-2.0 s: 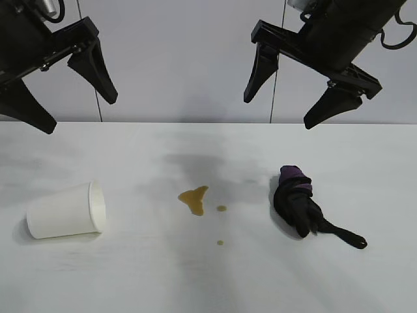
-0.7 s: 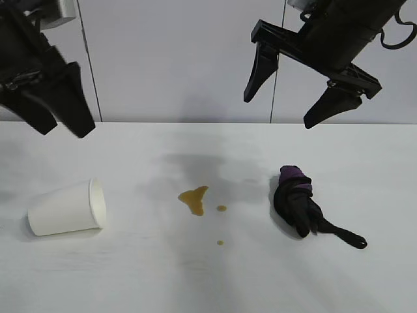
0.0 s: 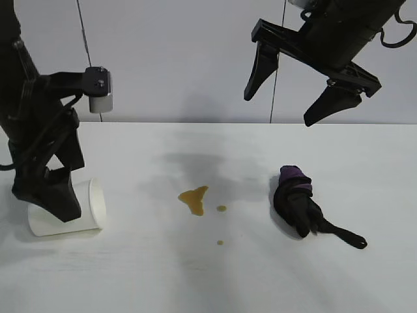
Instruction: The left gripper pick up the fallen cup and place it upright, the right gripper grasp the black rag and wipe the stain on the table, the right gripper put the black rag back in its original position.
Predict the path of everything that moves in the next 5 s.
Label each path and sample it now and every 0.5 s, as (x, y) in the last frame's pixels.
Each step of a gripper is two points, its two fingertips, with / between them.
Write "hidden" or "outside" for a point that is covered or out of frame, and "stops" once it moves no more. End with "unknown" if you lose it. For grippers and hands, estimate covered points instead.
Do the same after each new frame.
white paper cup: (68, 208) (68, 208) (68, 208) (97, 171) (95, 119) (95, 180) (89, 193) (78, 196) stops
robot's left gripper: (85, 190)/(80, 223) (91, 205)/(92, 239) (91, 218)/(92, 244) (126, 194)/(127, 215) (117, 108)/(122, 121) (115, 175)/(118, 189) (115, 181)/(119, 203) (87, 117)/(105, 119) (57, 87)/(93, 75) (64, 120)/(103, 109) (72, 118)/(112, 103)
robot's right gripper: (258, 108)/(295, 124) (258, 105)/(294, 121) (258, 105)/(294, 121) (258, 105)/(294, 121) (260, 106)/(296, 121) (262, 107)/(298, 121) (262, 107)/(298, 121) (262, 108)/(298, 122) (260, 102)/(296, 116) (276, 115)/(314, 125) (283, 142)/(321, 148)

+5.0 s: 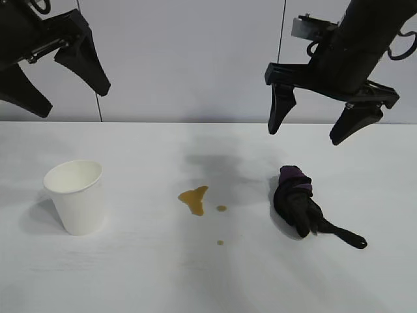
black and purple rag: (305, 207) (305, 207) (305, 207) (282, 184) (241, 166) (227, 176) (241, 192) (231, 201) (197, 215) (220, 193) (220, 196)
robot's right gripper: (283, 139)/(321, 146) (282, 160)/(319, 166) (284, 192)/(315, 196) (293, 207)/(300, 208) (226, 159)/(233, 160) (189, 201)/(195, 200) (218, 204)/(224, 203) (214, 202)/(221, 201) (178, 217)/(185, 216) (204, 195)/(210, 194) (207, 200)/(213, 199)

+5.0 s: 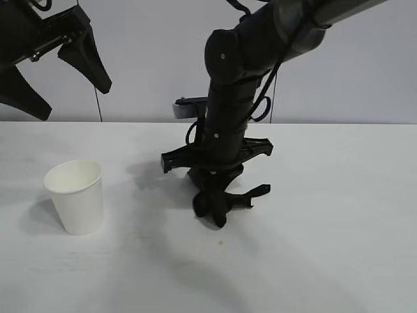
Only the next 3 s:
black and purple rag: (220, 196) (226, 229) (248, 255) (246, 219) (278, 207) stops
robot's right gripper: (207, 200)/(213, 199) (211, 231)/(218, 230) (233, 255)/(239, 253) (230, 219)/(236, 218) (262, 201)/(279, 201) (268, 131)/(303, 140) (263, 121)/(297, 133)

